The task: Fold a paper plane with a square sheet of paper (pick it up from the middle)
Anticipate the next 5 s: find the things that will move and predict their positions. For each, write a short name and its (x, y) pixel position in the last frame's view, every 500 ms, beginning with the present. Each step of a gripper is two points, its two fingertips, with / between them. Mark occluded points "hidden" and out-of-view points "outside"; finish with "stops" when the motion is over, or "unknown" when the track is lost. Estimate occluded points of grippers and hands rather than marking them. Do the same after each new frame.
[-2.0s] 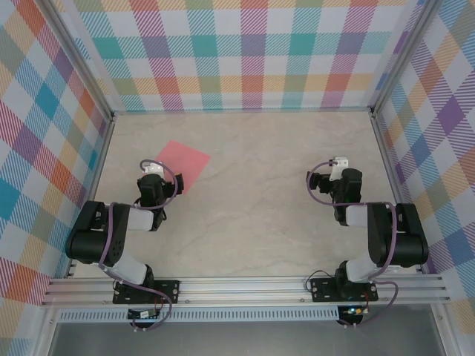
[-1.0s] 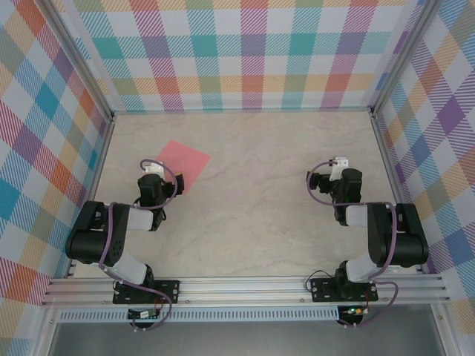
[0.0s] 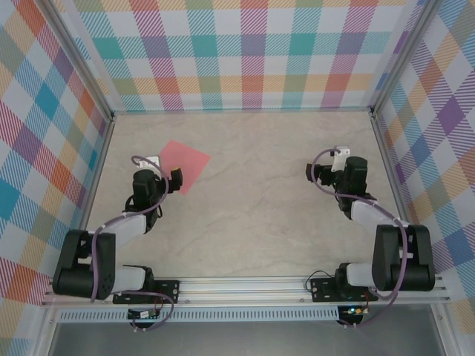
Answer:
pink square paper sheet: (177, 167) (177, 167) (177, 167) (190, 174) (219, 187) (222, 189) (224, 190) (245, 197) (256, 200) stops
robot's left gripper: (149, 171)/(175, 169) (152, 161)/(175, 150) (175, 174)/(194, 162) (189, 183)/(205, 168) (219, 196)/(237, 179) (166, 198)/(185, 180) (165, 202)/(186, 187) (178, 199)/(198, 186) (197, 205)/(217, 193) (205, 204)/(225, 193) (207, 202)/(226, 191)
robot's right gripper: (311, 164)/(334, 163) (305, 169)/(325, 175) (299, 170)/(315, 180) (296, 178)/(311, 190) (275, 188)/(292, 200) (231, 187)/(251, 195) (217, 196)/(239, 202) (255, 206)/(277, 207) (248, 189)/(269, 193) (251, 193)/(273, 195) (255, 189)/(278, 189)

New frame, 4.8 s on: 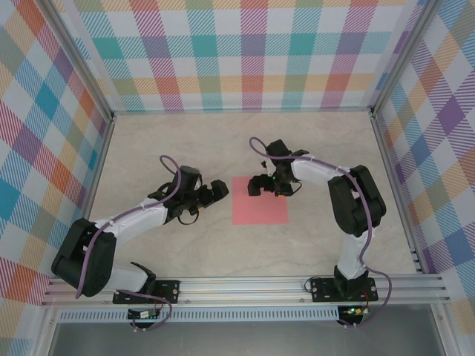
robot's right gripper: (253, 194)/(275, 194) (259, 183)/(285, 185) (246, 191)/(271, 193) (246, 196)/(271, 196) stops

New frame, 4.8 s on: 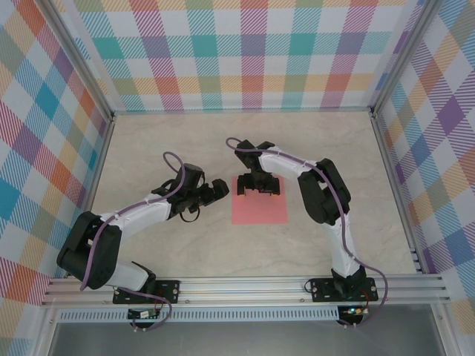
pink square paper sheet: (259, 200) (259, 200) (260, 200) (254, 197) (240, 191) (245, 202) (249, 202) (249, 201) (250, 200) (253, 199) (255, 198)
robot's left gripper: (205, 201)/(225, 191) (205, 201)/(225, 191) (205, 201)/(225, 191) (204, 200)/(224, 189) (209, 195)/(225, 181) (217, 206)/(233, 193) (231, 203)/(241, 196) (240, 202)/(245, 199) (248, 192)/(249, 192) (254, 195)/(254, 195) (250, 198)/(251, 197)
robot's right gripper: (245, 195)/(270, 195) (247, 195)/(270, 195) (252, 195)/(265, 195) (249, 187)/(256, 188) (241, 182)/(246, 186) (247, 193)/(259, 199) (254, 195)/(266, 202) (253, 193)/(265, 200) (266, 188)/(278, 197) (265, 191)/(277, 200) (262, 196)/(272, 205)

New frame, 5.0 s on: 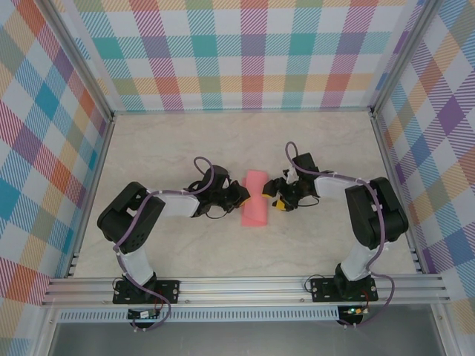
robot's left gripper: (250, 198)/(251, 197) (250, 197)/(250, 197) (249, 197)/(250, 196) (248, 198)/(249, 197) (239, 202)/(246, 197) (224, 201)/(233, 194) (222, 201)/(232, 195) (221, 203)/(232, 196) (221, 203)/(232, 196) (222, 202)/(233, 195) (237, 197)/(237, 197)

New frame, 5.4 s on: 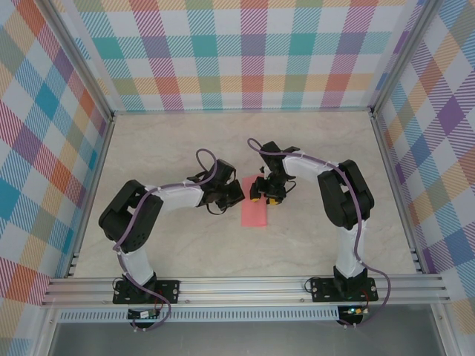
robot's right gripper: (255, 201)/(268, 203) (255, 201)/(268, 203) (254, 198)/(269, 201) (260, 188)/(262, 189) (257, 196)/(257, 196) (262, 204)/(263, 204) (262, 205)/(263, 205) (260, 205)/(262, 205) (262, 208)/(264, 209) (263, 216)/(264, 216) (262, 214)/(263, 214)

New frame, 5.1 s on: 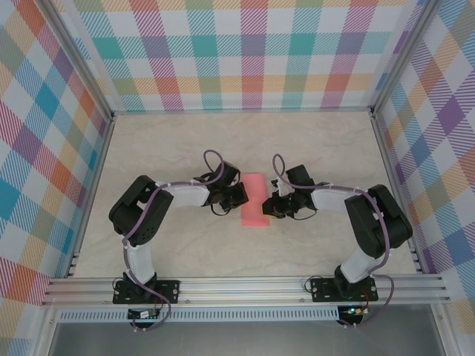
robot's right gripper: (261, 213)/(262, 214) (263, 222)/(264, 223) (264, 224)/(265, 224) (261, 196)/(262, 197) (261, 198)/(262, 198) (261, 196)/(262, 197) (261, 194)/(262, 195) (259, 185)/(261, 185) (261, 188)/(263, 188) (261, 179)/(262, 180) (262, 181)/(263, 182)

